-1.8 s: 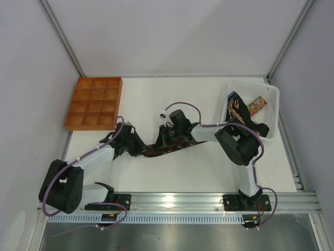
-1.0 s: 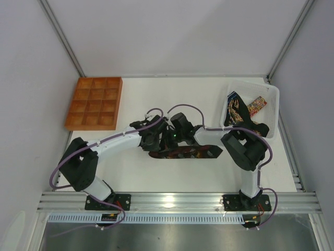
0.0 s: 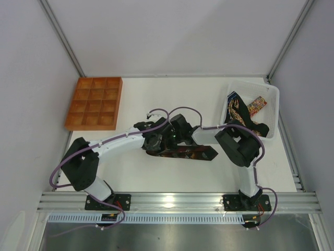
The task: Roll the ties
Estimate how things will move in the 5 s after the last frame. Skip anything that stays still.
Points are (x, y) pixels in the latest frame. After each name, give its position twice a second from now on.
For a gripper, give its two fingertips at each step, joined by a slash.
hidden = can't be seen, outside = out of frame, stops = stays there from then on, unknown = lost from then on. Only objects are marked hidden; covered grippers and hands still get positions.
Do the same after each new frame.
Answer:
dark red patterned tie: (183, 152) (177, 152) (175, 152) (175, 152) (175, 152) (175, 152) (178, 150) (179, 150) (180, 150) (182, 147) (184, 144)
robot's left gripper: (149, 147)/(152, 147) (146, 149)/(150, 150) (150, 150)/(153, 151) (151, 147)/(165, 150) (128, 143)/(143, 139) (133, 149)/(145, 143) (140, 153)/(151, 148) (146, 152)/(158, 148) (152, 148)/(160, 146) (158, 147)/(164, 146) (168, 148)/(177, 149)
robot's right gripper: (157, 152)/(157, 152) (149, 150)/(149, 150) (164, 145)/(164, 145) (173, 140)/(173, 140) (154, 148)/(154, 148) (153, 150)/(153, 150) (159, 150)/(159, 150) (163, 149)/(163, 149) (164, 147)/(164, 147) (166, 148)/(166, 148) (172, 148)/(172, 148)

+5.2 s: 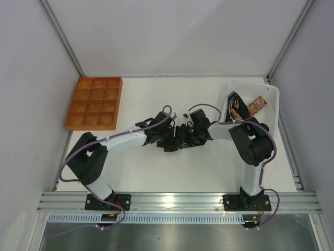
dark red patterned tie: (185, 143) (189, 140) (193, 137) (194, 137) (189, 139) (183, 142) stops
robot's left gripper: (170, 147)/(181, 148) (174, 143)/(186, 143) (180, 141)/(193, 141) (179, 131)/(191, 131) (156, 126)/(169, 126) (145, 133)/(161, 135) (161, 136)/(175, 147) (179, 141)/(186, 157) (174, 134)/(182, 150) (172, 136)/(178, 151) (171, 140)/(178, 154)
robot's right gripper: (174, 147)/(174, 147) (182, 140)/(182, 140) (190, 136)/(190, 136) (195, 130)/(195, 130) (188, 131)/(188, 131) (176, 137)/(176, 137) (199, 113)/(199, 113) (207, 122)/(208, 122) stops

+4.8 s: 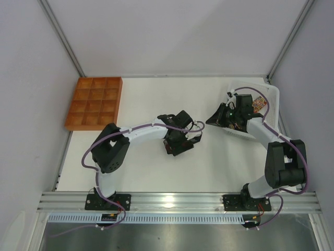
robot's left gripper: (171, 139)/(178, 154) (170, 139)/(177, 153) (172, 142)/(176, 150) (172, 140)/(178, 152) (164, 114)/(176, 127) (152, 134)/(165, 136) (156, 139)/(169, 135) (157, 147)/(169, 141) (160, 149)/(171, 143) (163, 150)/(173, 140) (166, 150)/(175, 140)
robot's right gripper: (207, 122)/(207, 122) (206, 122)/(206, 122) (206, 122)/(206, 122) (206, 122)/(206, 122) (204, 128)/(205, 128) (184, 128)/(184, 128) (180, 133)/(180, 133) (179, 138)/(179, 138) stops

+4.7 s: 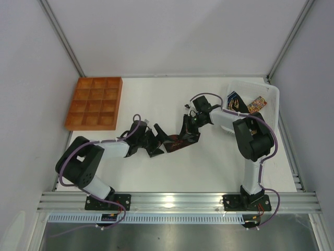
dark red patterned tie: (181, 142) (181, 142) (181, 142) (182, 142) (182, 142) (181, 144) (181, 145) (180, 146) (178, 146) (177, 146) (175, 146)
robot's left gripper: (164, 151)/(173, 141) (166, 149)/(175, 139) (168, 147)/(176, 137) (169, 147)/(178, 137) (173, 145)/(177, 140) (167, 142)/(168, 141) (171, 148)/(173, 146) (166, 154)/(177, 143) (150, 149)/(161, 144) (161, 129)/(162, 129) (164, 136)/(166, 136)
robot's right gripper: (179, 139)/(179, 139) (179, 139)/(179, 139) (179, 139)/(179, 139) (181, 139)/(181, 139) (181, 139)/(181, 139) (188, 134)/(188, 134) (187, 134)/(187, 134) (186, 136)/(186, 136) (194, 147)/(194, 147) (186, 159)/(186, 159) (180, 159)/(180, 159)

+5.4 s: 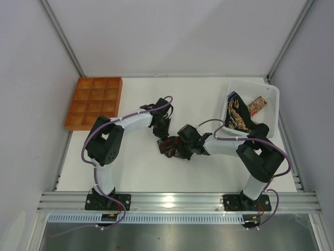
dark red patterned tie: (173, 146) (171, 146) (169, 146) (168, 146) (167, 146) (167, 144) (167, 144) (167, 144) (169, 144) stops
robot's left gripper: (165, 139)/(167, 139) (162, 141)/(164, 141) (161, 143)/(162, 144) (158, 142)/(160, 142) (160, 145)/(160, 145) (153, 140)/(155, 141) (158, 145)/(158, 145) (155, 145)/(155, 145) (156, 139)/(156, 139) (162, 139)/(162, 139) (166, 129)/(166, 129)
robot's right gripper: (175, 155)/(175, 155) (179, 158)/(179, 158) (168, 155)/(168, 155) (176, 159)/(176, 159) (168, 154)/(168, 154) (174, 158)/(174, 158) (165, 152)/(165, 152) (173, 156)/(173, 156) (173, 155)/(173, 155) (180, 149)/(180, 149) (189, 135)/(189, 135)

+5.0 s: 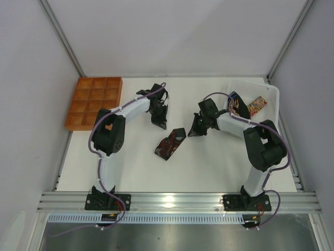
robot's left gripper: (166, 129)/(166, 129) (175, 137)/(175, 137) (150, 111)/(156, 110) (148, 152)/(156, 147) (152, 157)/(159, 149) (153, 157)/(160, 147) (156, 159)/(164, 149) (160, 155)/(168, 143) (164, 152)/(172, 140) (165, 154)/(173, 142) (168, 153)/(176, 143)
robot's right gripper: (189, 135)/(189, 135) (187, 137)/(187, 137) (178, 131)/(179, 131) (163, 138)/(163, 138) (166, 144)/(166, 144) (170, 144)/(170, 144) (171, 144)/(171, 144) (172, 143)/(172, 143) (173, 143)/(173, 143) stops

